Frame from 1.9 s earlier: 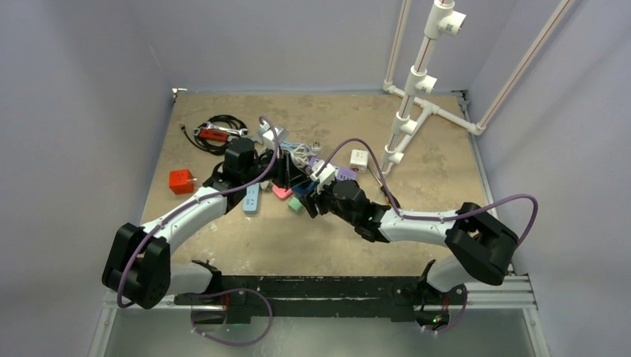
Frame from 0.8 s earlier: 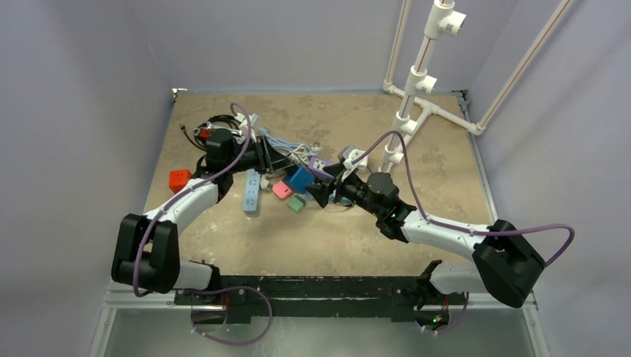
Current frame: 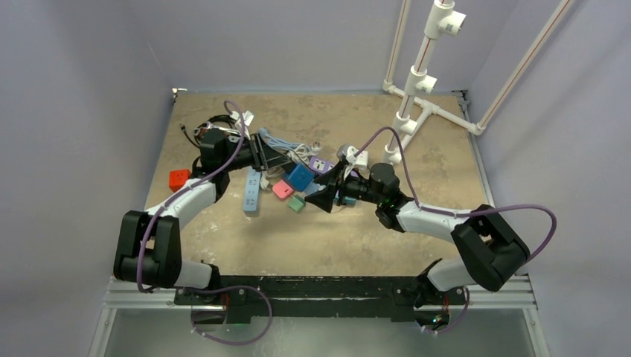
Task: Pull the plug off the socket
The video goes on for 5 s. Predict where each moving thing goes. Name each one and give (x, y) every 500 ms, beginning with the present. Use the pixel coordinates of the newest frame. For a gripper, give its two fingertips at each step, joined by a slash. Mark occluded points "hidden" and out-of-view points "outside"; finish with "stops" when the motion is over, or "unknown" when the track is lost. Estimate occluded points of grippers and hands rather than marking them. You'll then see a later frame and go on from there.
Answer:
blue cube socket: (301, 178) (308, 183) (310, 192) (311, 190) (313, 200) (313, 199) (310, 197) stops
black plug adapter: (288, 167) (296, 172) (300, 179) (301, 178) (304, 186) (304, 185) (301, 184) stops
light blue plug: (313, 189) (319, 196) (320, 205) (321, 203) (324, 213) (324, 210) (323, 209) stops
robot's left gripper: (289, 159)/(291, 159) (299, 162)/(301, 164) (306, 171)/(307, 173) (305, 169)/(306, 171) (312, 180)/(313, 183) (307, 176)/(308, 180) (304, 176)/(305, 180) (303, 173)/(304, 177) (302, 175)/(305, 180) stops

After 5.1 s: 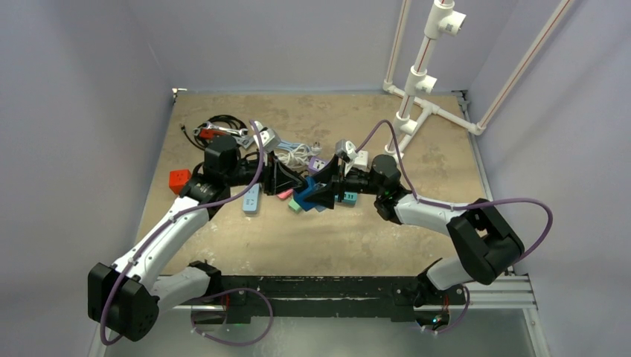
blue cube socket: (307, 194) (304, 193) (304, 193) (304, 191) (298, 185) (292, 184) (292, 185) (290, 185) (288, 187) (285, 187) (281, 185)
black plug adapter: (298, 182) (295, 181) (295, 181) (293, 180) (286, 175) (279, 173) (279, 173) (279, 173) (278, 173) (277, 173) (273, 173)
light blue plug: (319, 205) (317, 203) (317, 203) (317, 200) (312, 194) (304, 194) (304, 195) hidden hidden hidden hidden
robot's left gripper: (297, 175)/(300, 180) (297, 175)/(300, 180) (293, 174)/(297, 179) (292, 172)/(295, 177) (288, 171)/(292, 174) (279, 170)/(284, 170) (280, 171)/(284, 171) (279, 171)/(284, 172) (280, 172)/(284, 172) (280, 173)/(284, 174) (275, 168)/(280, 169)
robot's right gripper: (305, 195)/(309, 179) (302, 193)/(306, 178) (302, 194)/(307, 178) (303, 191)/(307, 175) (306, 188)/(317, 172) (306, 188)/(322, 171) (294, 192)/(313, 173) (291, 199)/(309, 177) (287, 201)/(303, 181) (290, 197)/(302, 183) (285, 194)/(297, 180)

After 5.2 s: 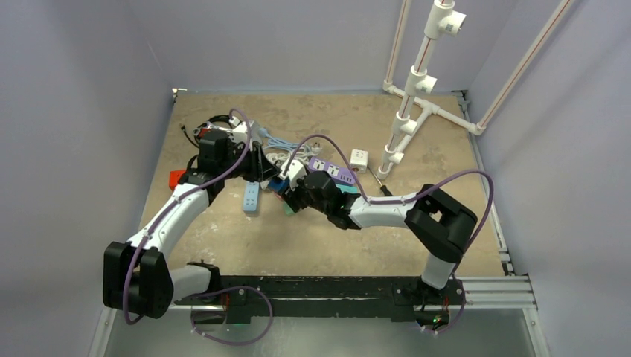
blue cube socket: (280, 184) (290, 191) (284, 186) (282, 187) (283, 187) (280, 185) (290, 184) (300, 185) (297, 189) (293, 188) (299, 183)
black plug adapter: (271, 173) (280, 178) (277, 174) (275, 174) (274, 174) (272, 172) (282, 170) (293, 170) (289, 175) (280, 171) (265, 166)
robot's left gripper: (274, 169)/(279, 170) (277, 172)/(281, 172) (275, 164)/(279, 165) (270, 166)/(275, 167) (270, 165)/(275, 166) (269, 162)/(273, 163) (264, 159)/(277, 162) (279, 169)/(294, 173) (291, 174)/(294, 175) (282, 167)/(286, 169) (267, 164)/(273, 164)
robot's right gripper: (284, 195)/(295, 181) (291, 200)/(302, 185) (286, 193)/(298, 179) (284, 196)/(297, 182) (285, 197)/(297, 183) (282, 194)/(294, 181) (293, 196)/(306, 182) (300, 195)/(313, 182) (297, 200)/(309, 186) (291, 200)/(304, 186) (300, 200)/(313, 186)

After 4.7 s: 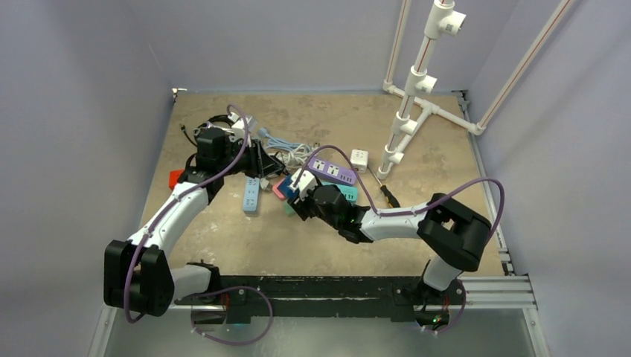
blue cube socket: (291, 187) (305, 179) (309, 176) (307, 182) (304, 186) (304, 183) (304, 182) (303, 181) (295, 172) (300, 175) (306, 181)
black plug adapter: (275, 168) (260, 168) (264, 183) (265, 191) (265, 197) stops
light blue plug: hidden hidden (320, 188) hidden hidden hidden hidden hidden (305, 183) (311, 187) (318, 194)
robot's left gripper: (277, 164)/(282, 166) (263, 166)/(268, 166) (252, 176)/(275, 174) (269, 152)/(289, 162) (291, 173)/(306, 186) (297, 184)/(311, 196) (301, 189)/(311, 197) (301, 188)/(310, 195) (289, 173)/(298, 178) (294, 174)/(301, 180) (304, 181)/(308, 190)
robot's right gripper: (292, 201)/(304, 187) (305, 192)/(319, 179) (306, 189)/(321, 176) (303, 195)/(317, 181) (302, 199)/(316, 185) (302, 198)/(315, 184) (302, 199)/(315, 185) (301, 201)/(317, 183) (301, 189)/(324, 167) (304, 197)/(325, 174) (301, 198)/(321, 176)

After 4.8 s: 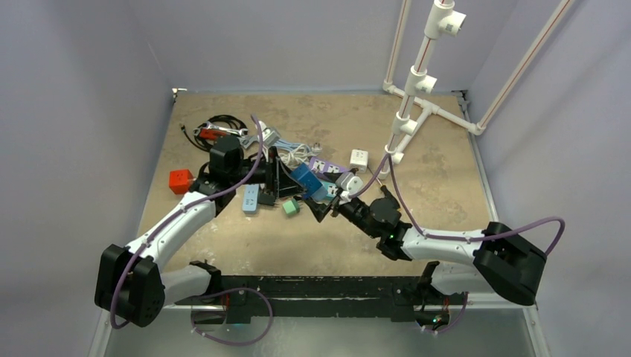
blue cube socket: (306, 180) (306, 181) (307, 182) (304, 186) (302, 182) (303, 180) (302, 183) (299, 177) (303, 182) (304, 189) (302, 193)
robot's left gripper: (303, 181)/(307, 189) (304, 182)/(308, 190) (303, 182)/(308, 190) (300, 187)/(305, 193) (298, 181)/(303, 188) (297, 177)/(303, 184) (296, 184)/(302, 190) (291, 172)/(298, 179) (296, 180)/(302, 187) (297, 177)/(307, 190) (305, 187)/(310, 196)
robot's right gripper: (303, 196)/(323, 173) (301, 198)/(319, 178) (304, 194)/(315, 183) (304, 200)/(315, 188) (302, 195)/(313, 185) (301, 192)/(314, 185) (304, 199)/(315, 188) (296, 190)/(309, 183) (304, 195)/(316, 185) (307, 200)/(318, 189) (304, 206)/(313, 193)

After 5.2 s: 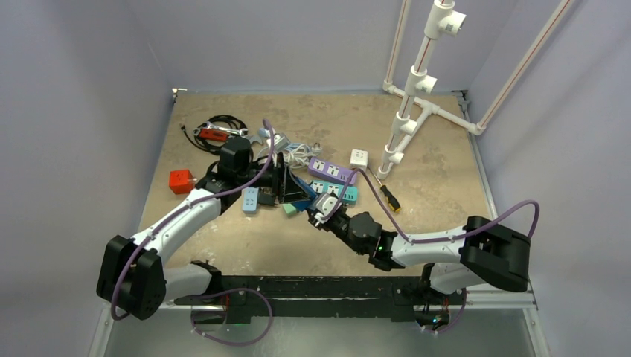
blue cube socket: (301, 193) (298, 188) (296, 189) (293, 188) (287, 182) (276, 175) (259, 169) (259, 169) (264, 178) (271, 193) (276, 203)
light blue plug: (314, 205) (311, 202) (309, 203) (308, 204) (307, 205) (310, 205) (310, 171) (293, 183) (295, 189) stops
robot's left gripper: (305, 187)/(311, 195) (300, 179)/(307, 189) (299, 184)/(306, 195) (293, 178)/(302, 189) (287, 173)/(298, 183) (272, 165)/(287, 173) (252, 164)/(269, 167) (253, 165)/(270, 168) (262, 170)/(277, 174) (278, 192)/(292, 198) (266, 190)/(290, 197)
robot's right gripper: (304, 204)/(315, 192) (296, 199)/(307, 189) (300, 203)/(310, 191) (293, 201)/(304, 190) (296, 207)/(307, 196) (300, 205)/(312, 194) (299, 175)/(310, 167) (283, 190)/(294, 180) (286, 190)/(304, 175) (310, 171)/(335, 160) (324, 163)/(352, 154)

